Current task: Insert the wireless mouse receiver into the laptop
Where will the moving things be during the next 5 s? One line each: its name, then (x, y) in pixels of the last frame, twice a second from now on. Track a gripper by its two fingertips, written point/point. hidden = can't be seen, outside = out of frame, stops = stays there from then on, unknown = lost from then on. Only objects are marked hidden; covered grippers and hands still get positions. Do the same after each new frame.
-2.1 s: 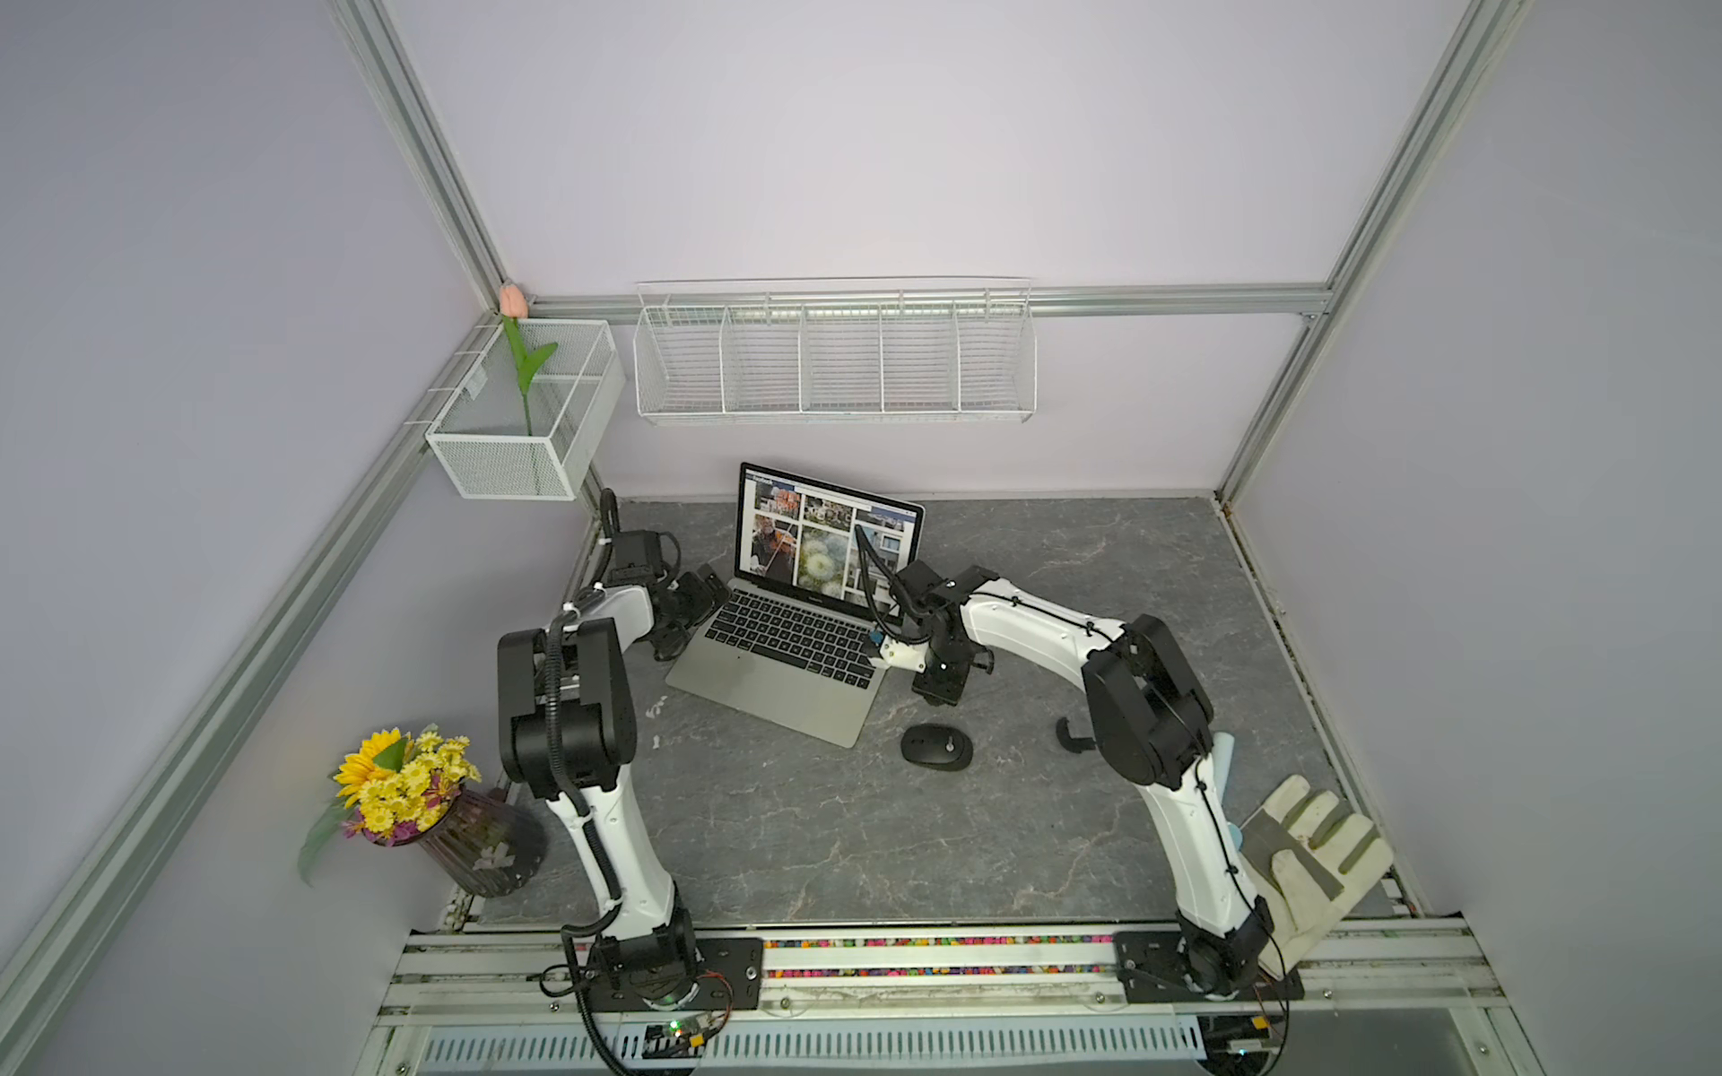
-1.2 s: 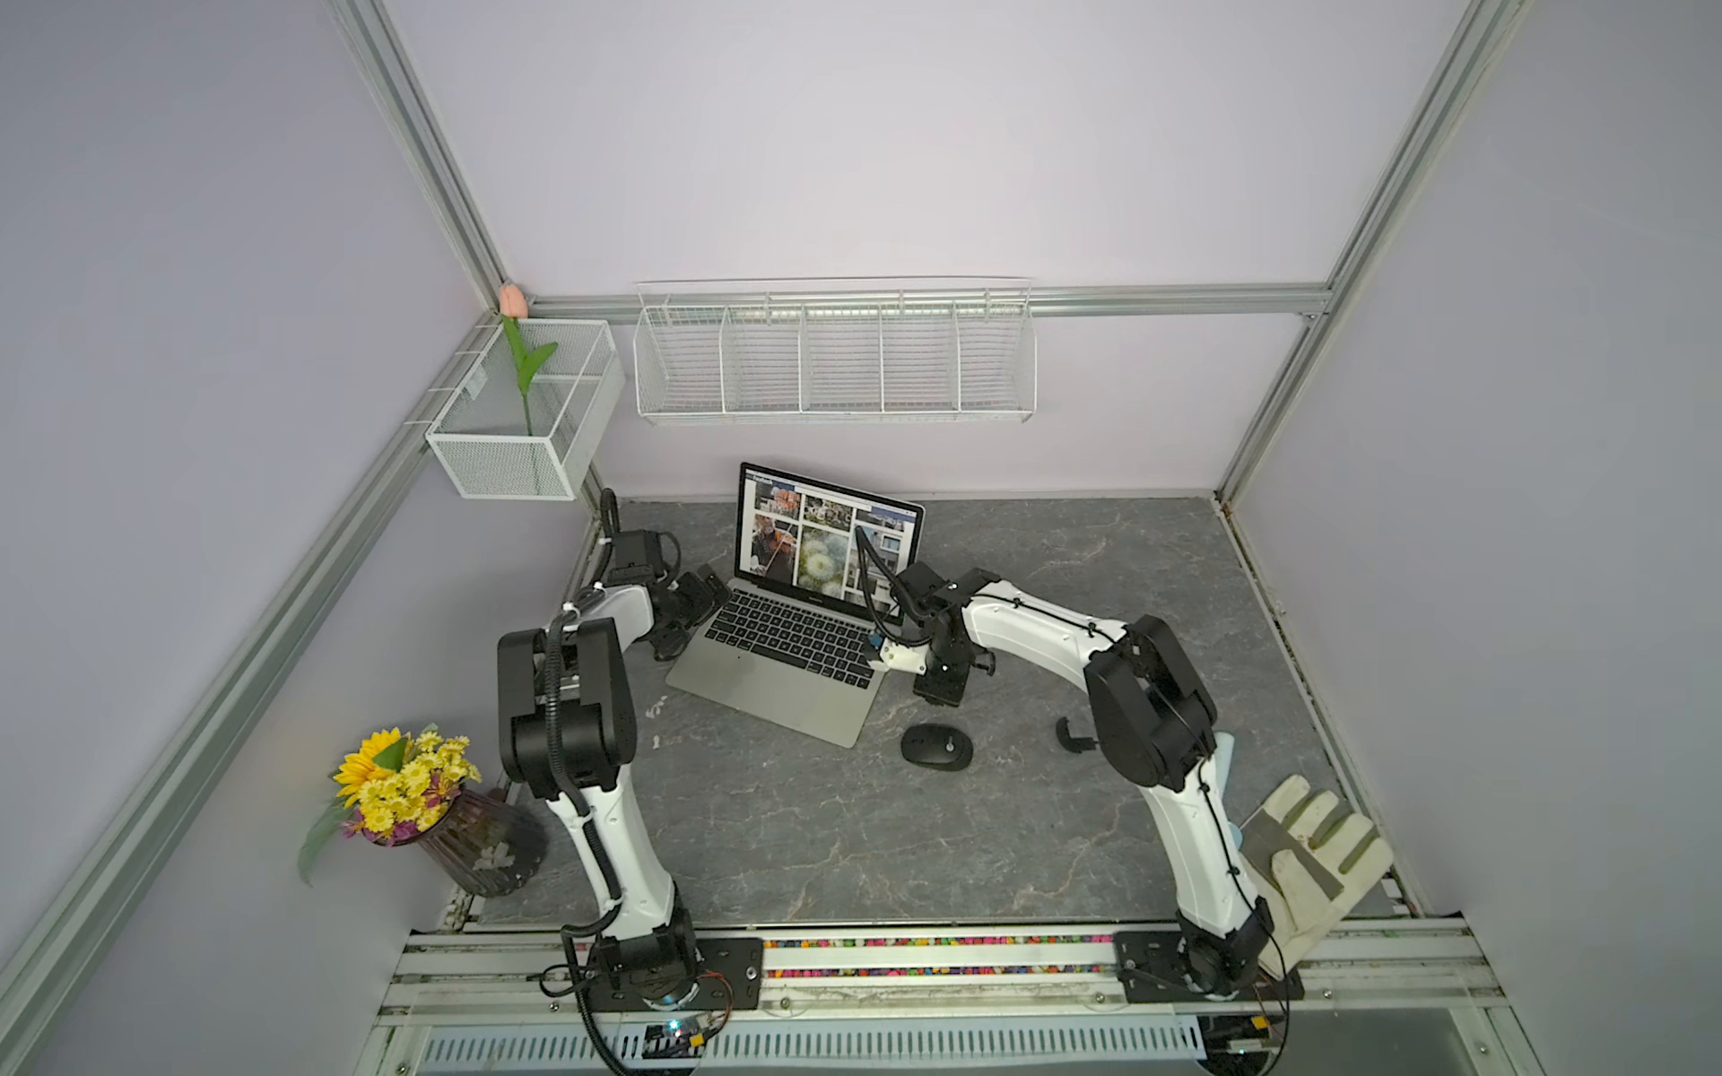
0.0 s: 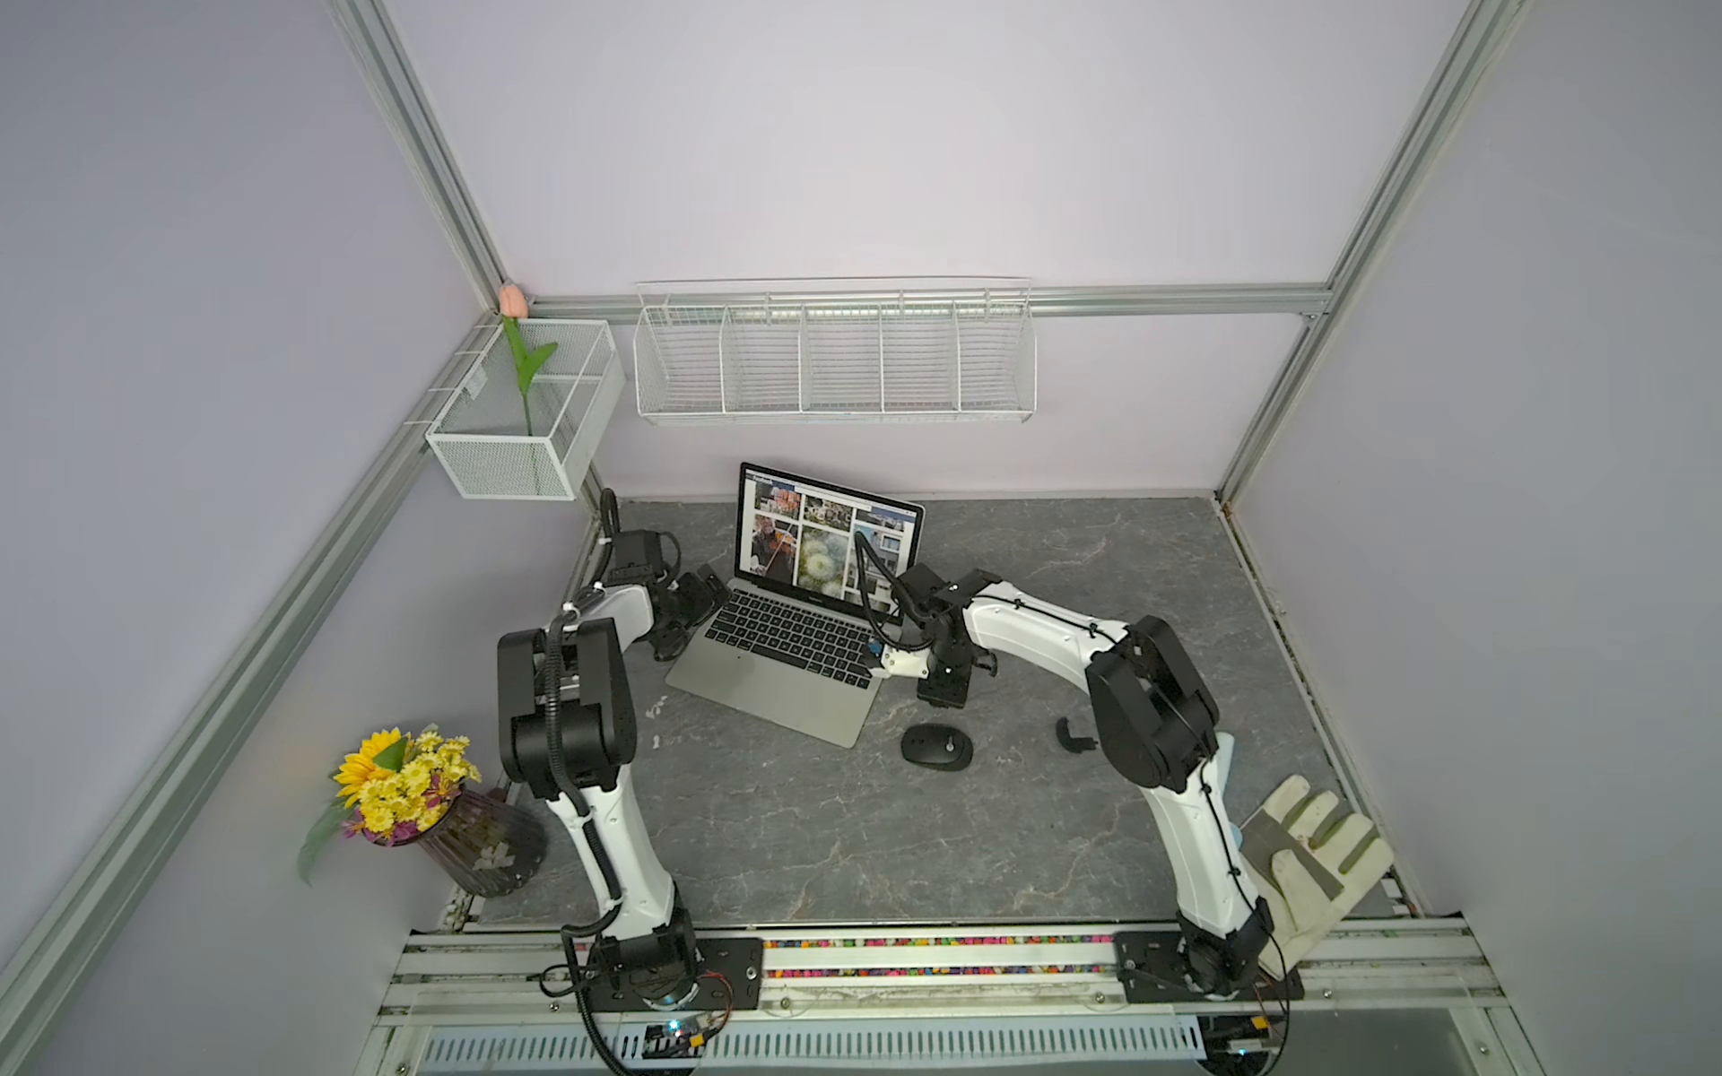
robot's right gripper: (938, 706)/(940, 695) (938, 704)/(939, 697) (898, 663)/(900, 656) (907, 663)/(909, 657) (901, 660)/(904, 655) (900, 661)/(901, 655) (896, 661)/(898, 655) stops

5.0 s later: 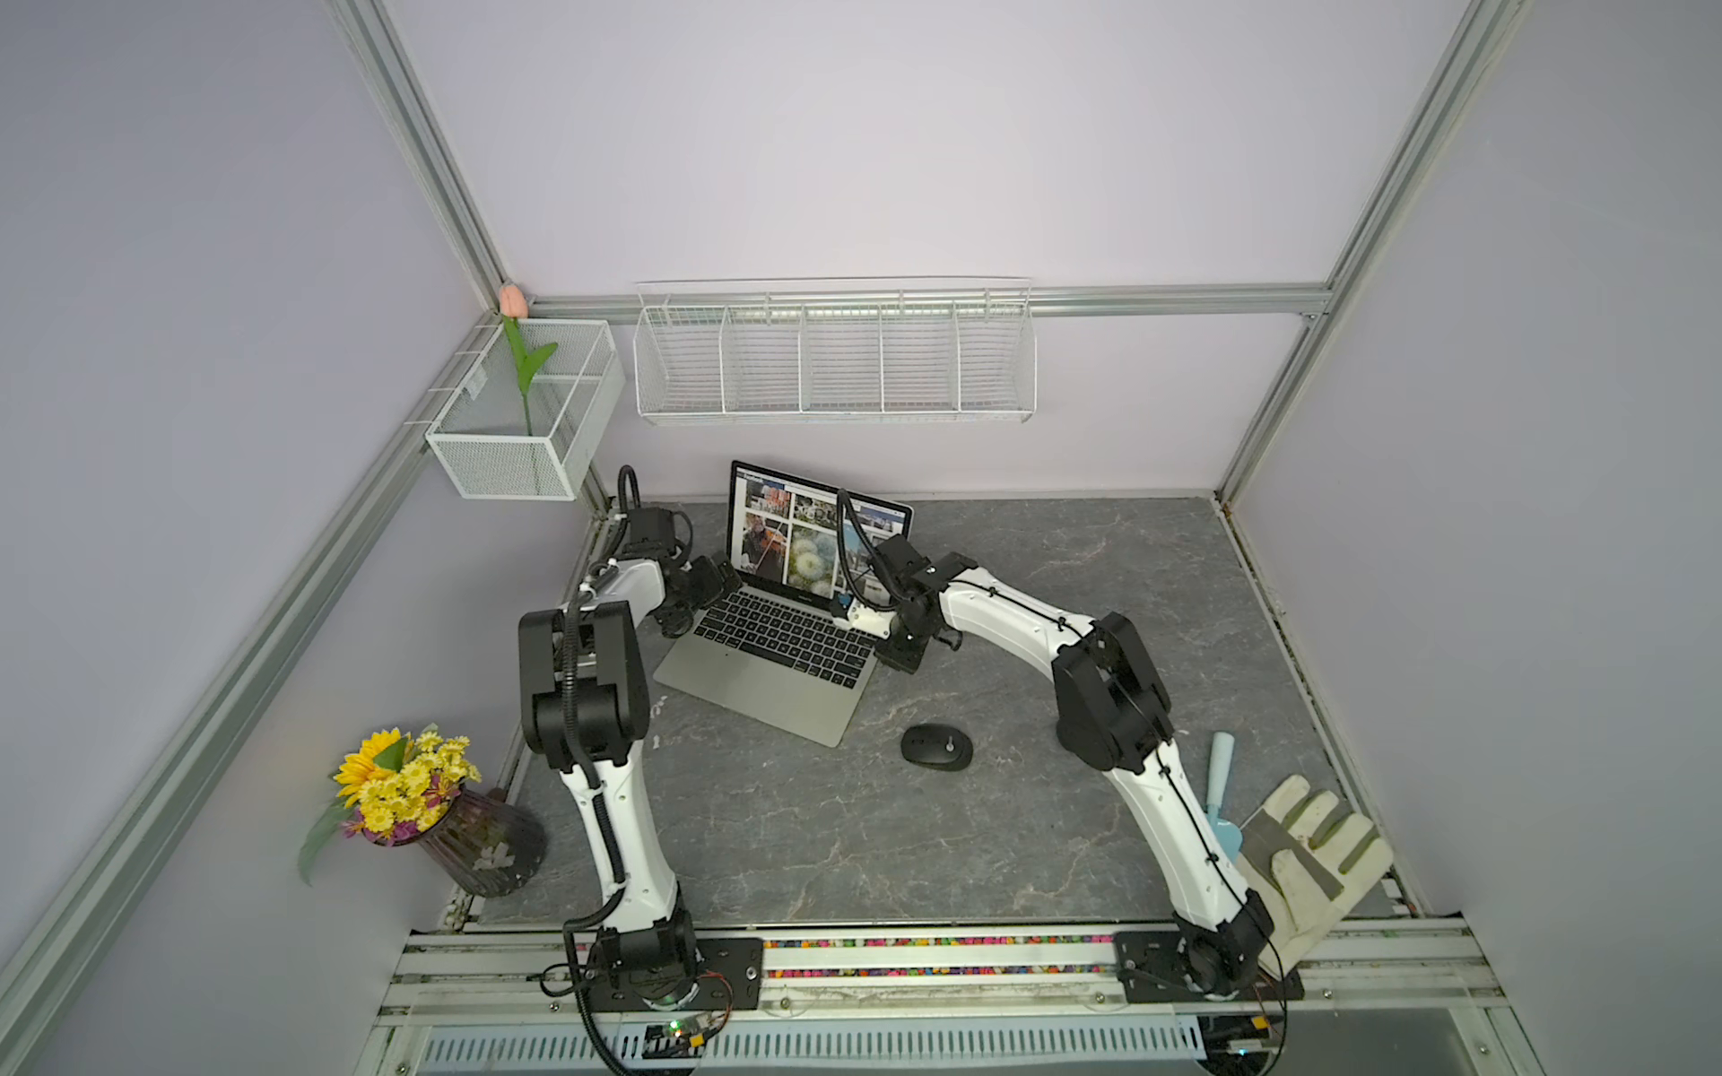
robot's right gripper: (885, 660)/(887, 655) (884, 659)/(886, 654) (882, 660)/(884, 654) (879, 657)/(881, 652) (879, 656)/(882, 652) (880, 653)/(882, 648) (879, 647)/(881, 642) (871, 644)/(903, 611) (884, 631)/(930, 628) (889, 661)/(906, 638) (890, 657)/(893, 650)

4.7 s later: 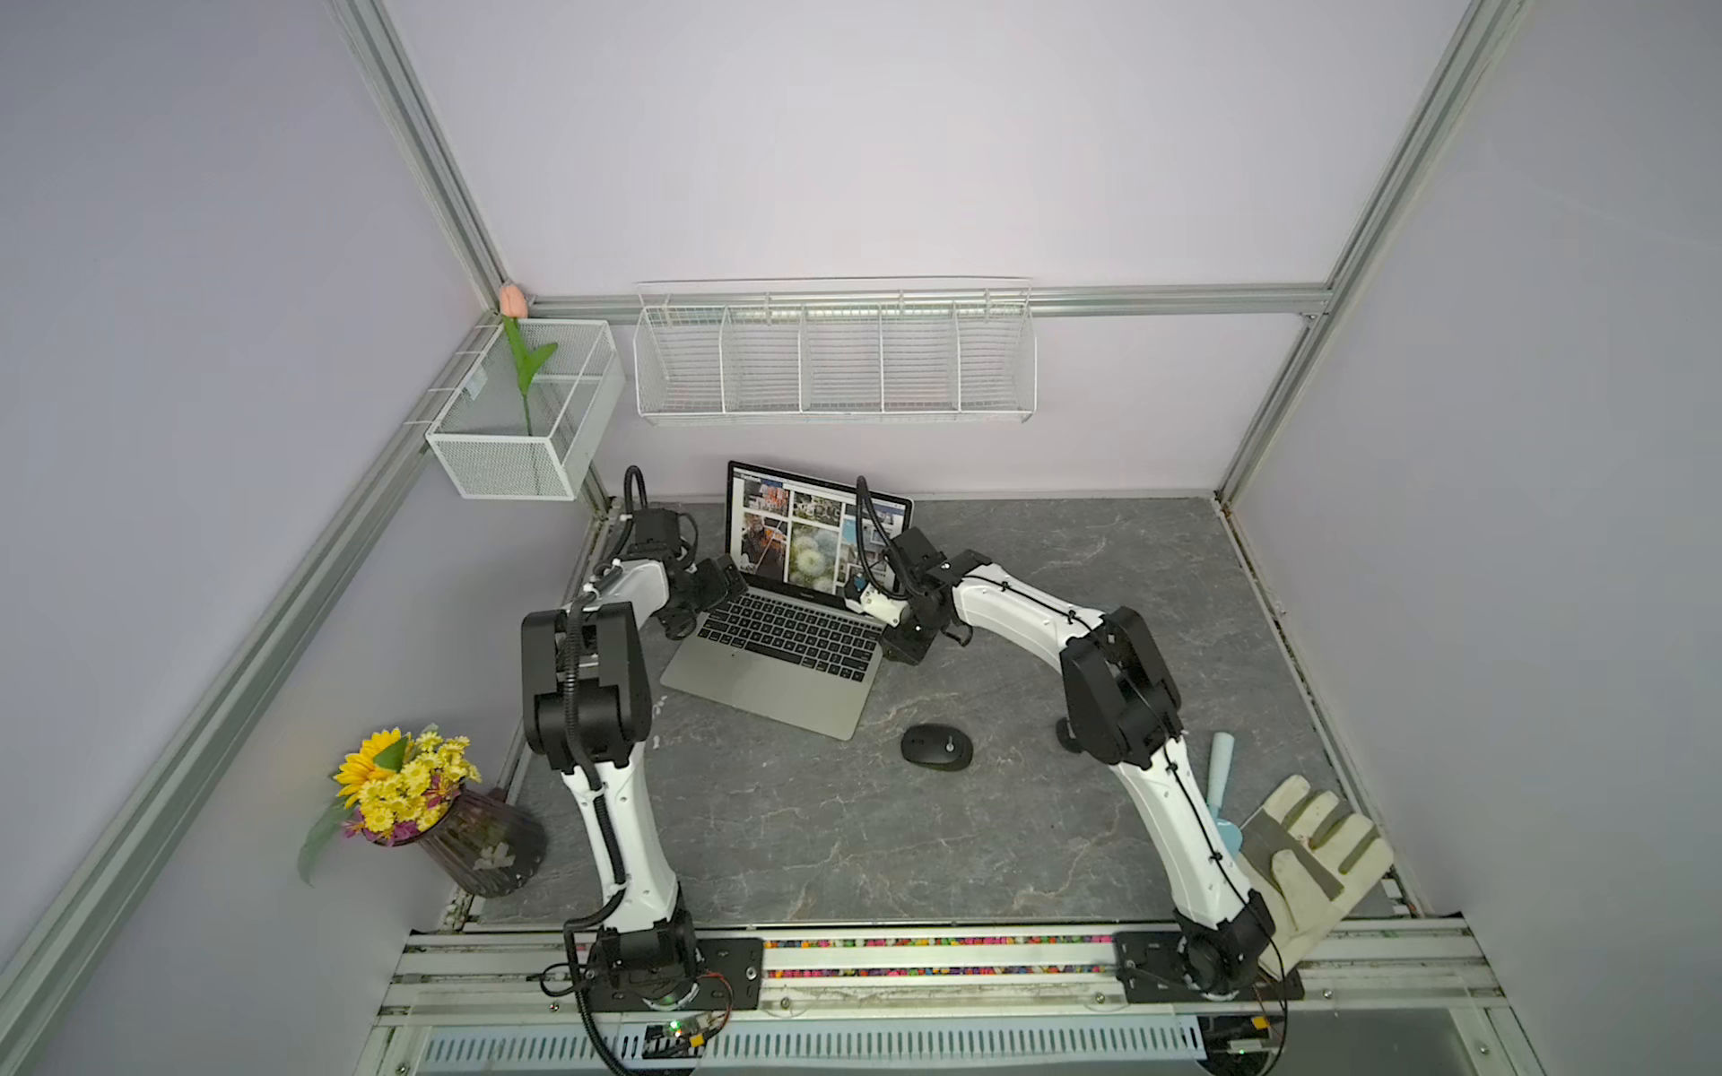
open silver laptop: (791, 600) (794, 603) (848, 605) stops
robot's left gripper: (700, 617)/(747, 587) (702, 617)/(750, 587) (753, 607)/(803, 584) stops
robot's right gripper: (888, 657)/(899, 638) (898, 662)/(901, 656) (950, 695)/(960, 682) (959, 698)/(971, 680) (951, 694)/(966, 676) (954, 695)/(962, 687) (965, 686)/(969, 681) (959, 660)/(962, 654) (948, 661)/(950, 655) stops

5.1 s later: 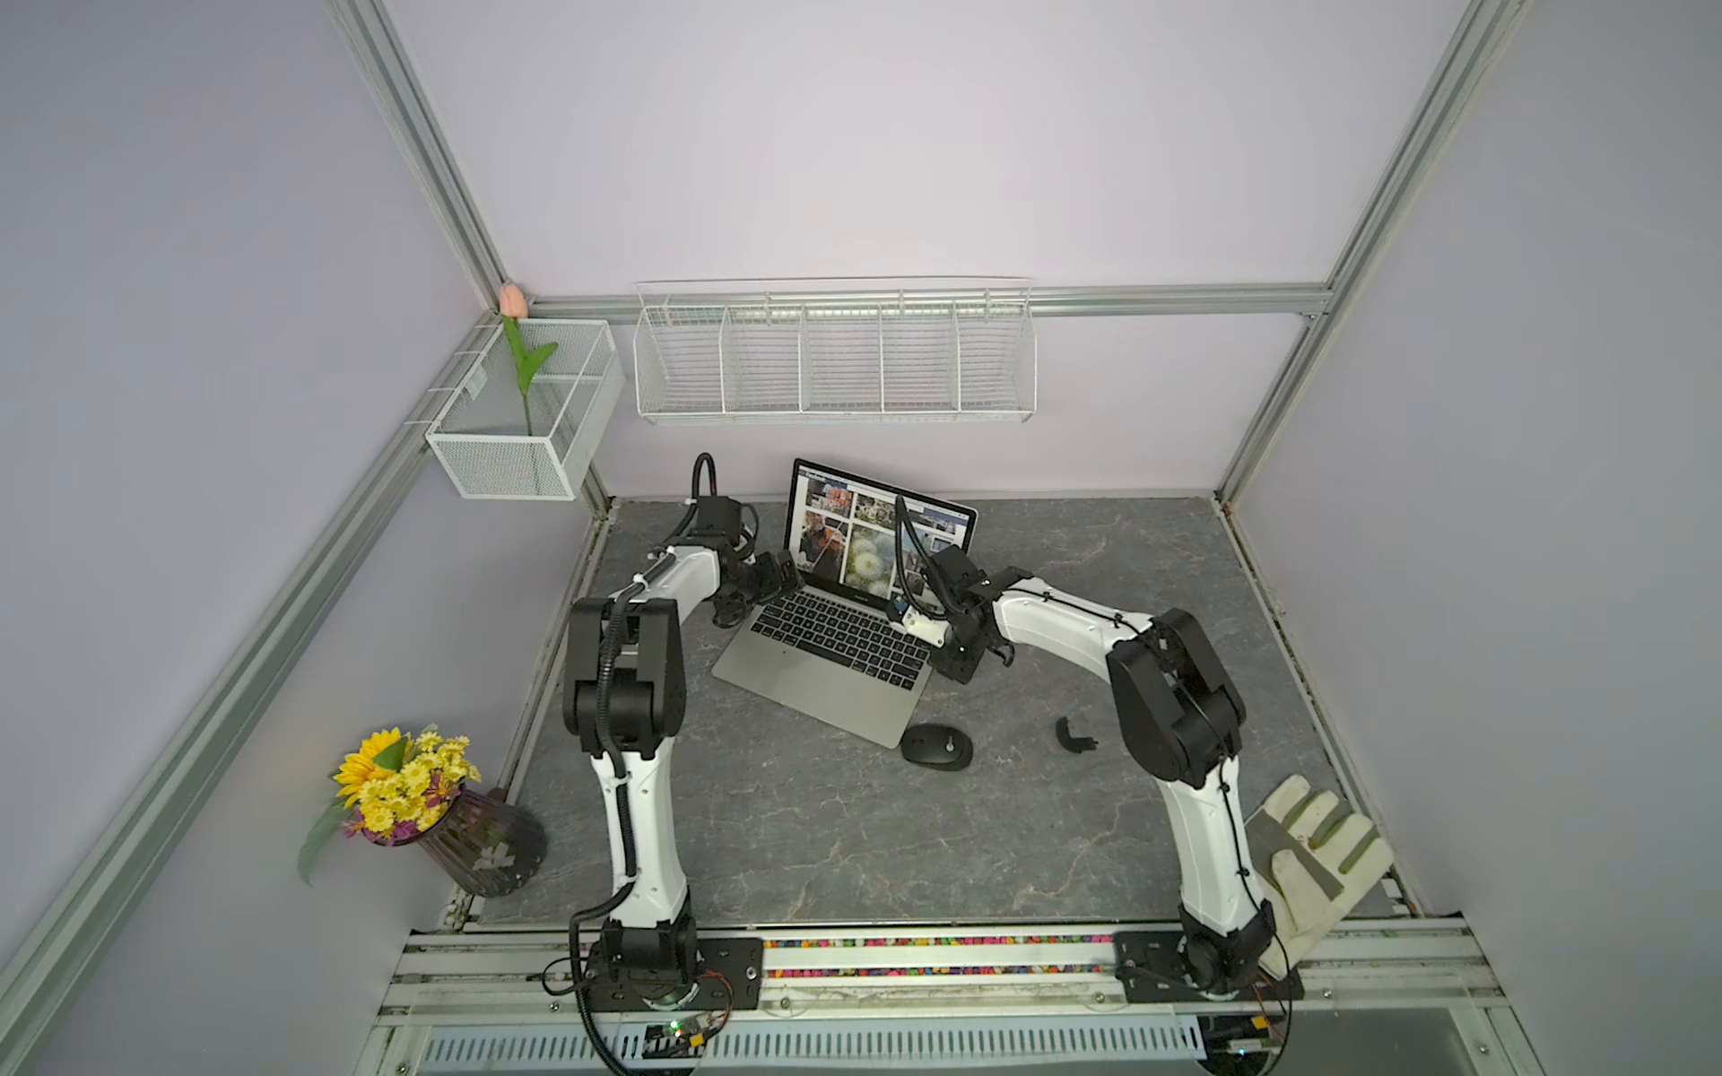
open silver laptop: (850, 605) (848, 605) (848, 605) (848, 605) (848, 605) (848, 605) (824, 591) (809, 587) stops
black wireless mouse: (936, 745) (936, 745) (936, 745) (936, 745) (936, 745) (936, 745) (936, 745) (936, 745) (936, 746) (940, 735) (960, 681)
robot's left gripper: (756, 609)/(805, 586) (756, 609)/(804, 585) (755, 609)/(803, 585) (753, 611)/(800, 586) (751, 613)/(798, 587) (750, 614)/(797, 588) (733, 624)/(780, 594) (697, 643)/(745, 606) (680, 651)/(733, 614) (698, 624)/(747, 595) (858, 519)/(902, 592)
robot's right gripper: (945, 664)/(947, 659) (938, 663)/(941, 658) (931, 685)/(949, 649) (913, 657)/(959, 667) (890, 646)/(932, 667) (904, 654)/(948, 675) (883, 617)/(925, 632) (897, 586)/(944, 586) (943, 757)/(965, 707) (948, 774)/(957, 732) (991, 650)/(1003, 617)

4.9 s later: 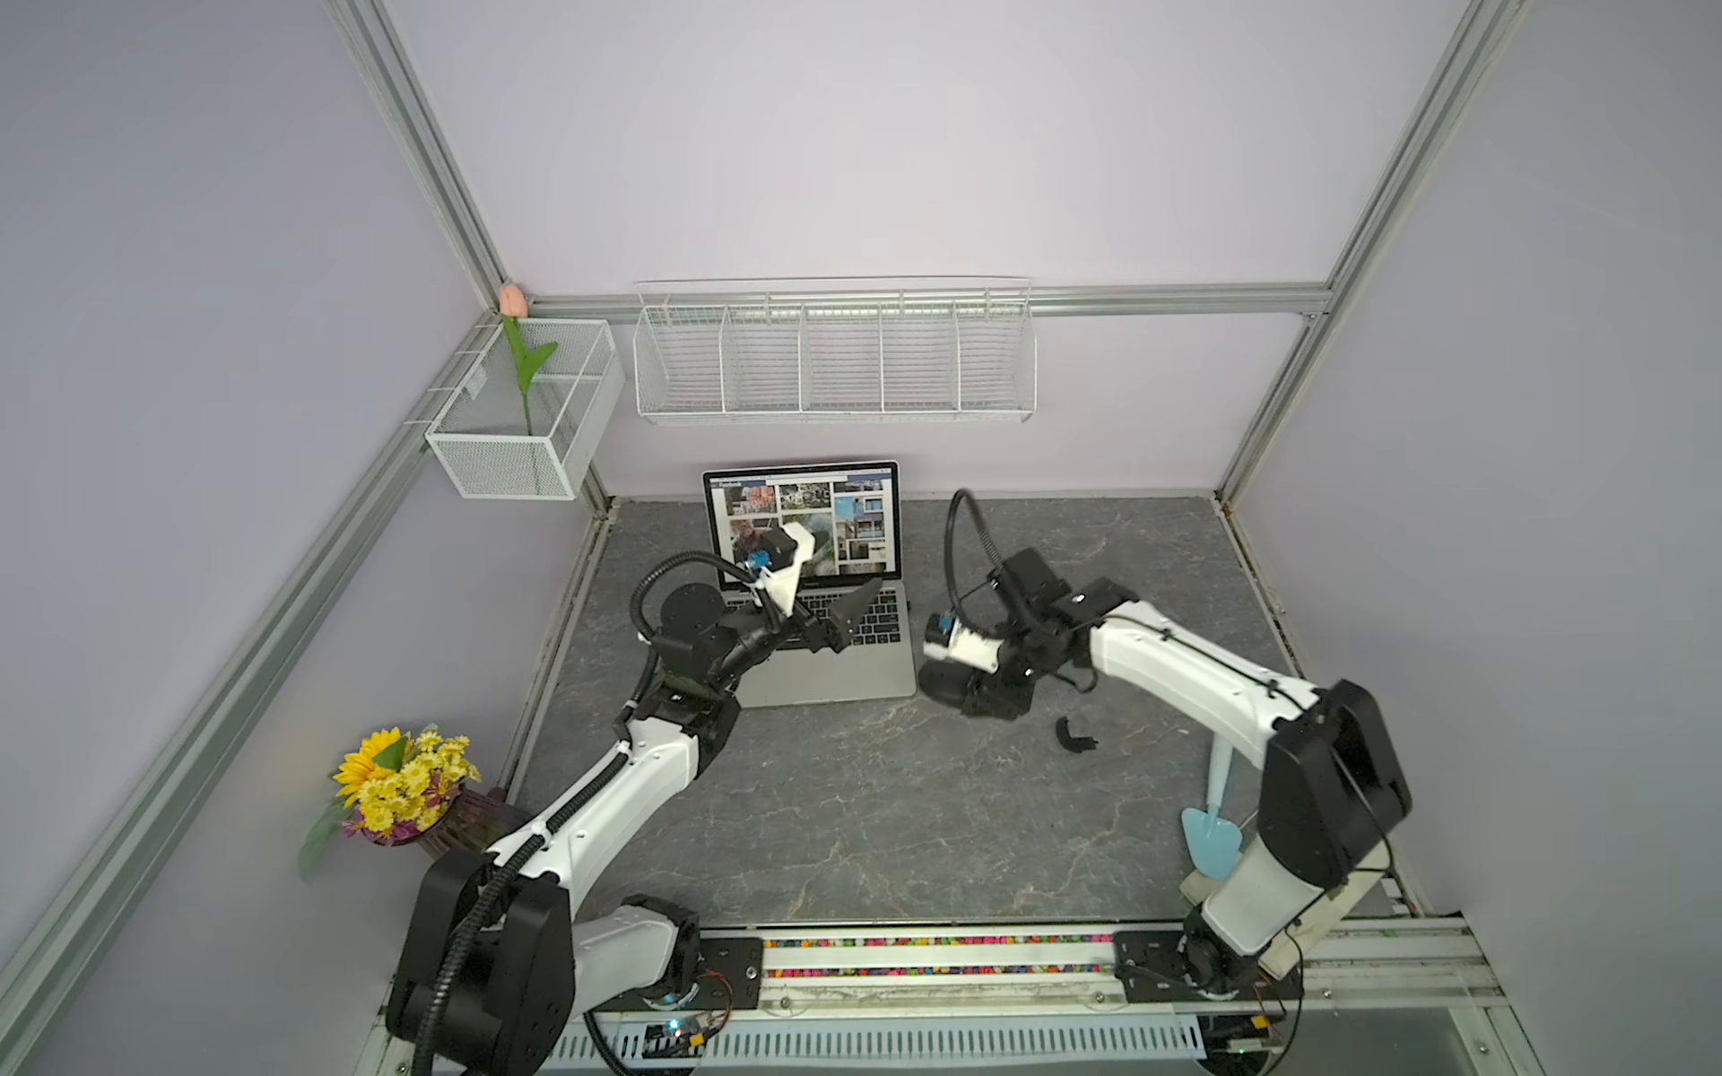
black wireless mouse: (955, 683) (978, 670) (983, 672) (983, 636) (940, 605) (892, 615) (880, 626) (885, 621) (893, 611) (919, 577) (930, 559)
black mouse battery cover: (1073, 737) (1073, 737) (1073, 737) (1073, 737) (1073, 737) hidden hidden hidden (1012, 562) (955, 553) (959, 549)
robot's left gripper: (825, 533)/(876, 580) (956, 611)/(947, 671) (973, 664)/(968, 682) (974, 634)/(971, 649) (917, 573)/(925, 584) (867, 621)/(875, 621) (861, 627)/(870, 627) (861, 627)/(870, 627) (872, 610)/(878, 609) (893, 572)/(896, 572) (897, 561)/(898, 559)
robot's right gripper: (968, 709)/(977, 675) (1016, 668)/(1019, 630) (1007, 703)/(1002, 663) (1007, 698)/(1011, 632) (1088, 600)/(1155, 596) (1043, 732)/(1073, 731) (1050, 735)/(1065, 733) (1055, 736)/(1064, 735) (1007, 559)/(1009, 559) (956, 549)/(957, 549) (974, 541)/(974, 541)

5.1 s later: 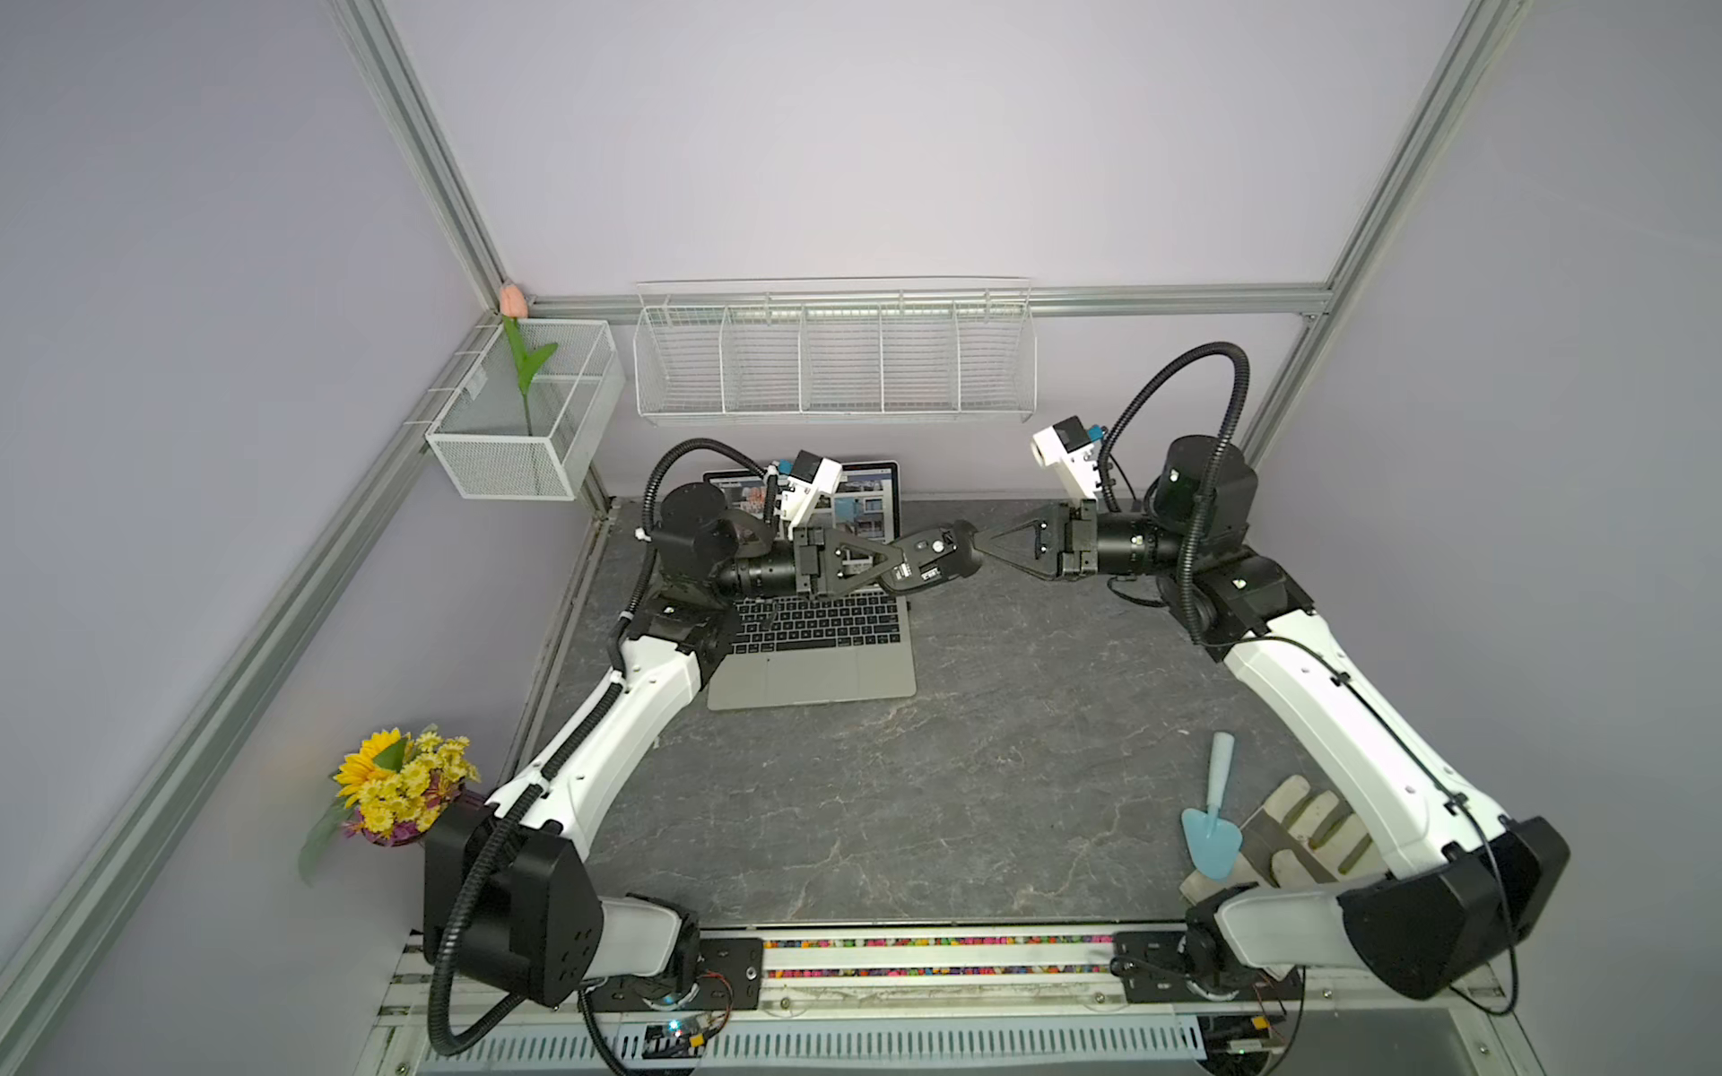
black wireless mouse: (931, 557) (928, 554) (927, 561) (926, 566) (927, 570) (931, 581) (929, 583) (929, 585) (905, 584) (828, 576) (751, 568)
black mouse battery cover: (961, 549) (958, 546) (956, 551) (955, 555) (956, 560) (960, 571) (959, 576) (959, 580) (933, 578) (848, 569) (764, 560)
robot's left gripper: (898, 560)/(898, 558) (896, 559)/(897, 556) (897, 566)/(897, 563) (901, 570)/(901, 567) (900, 572)/(901, 568) (906, 583)/(907, 581) (906, 583)/(907, 581) (903, 585)/(904, 583) (915, 589)/(916, 588) (842, 545)/(874, 532) (724, 582)/(772, 550)
robot's right gripper: (974, 541)/(973, 542) (971, 537)/(971, 537) (972, 542)/(972, 543) (969, 549)/(969, 549) (967, 548)/(967, 548) (970, 544)/(977, 547) (978, 562)/(985, 562) (958, 576)/(970, 573) (942, 590)/(950, 586) (975, 599)/(990, 589) (987, 651)/(998, 635)

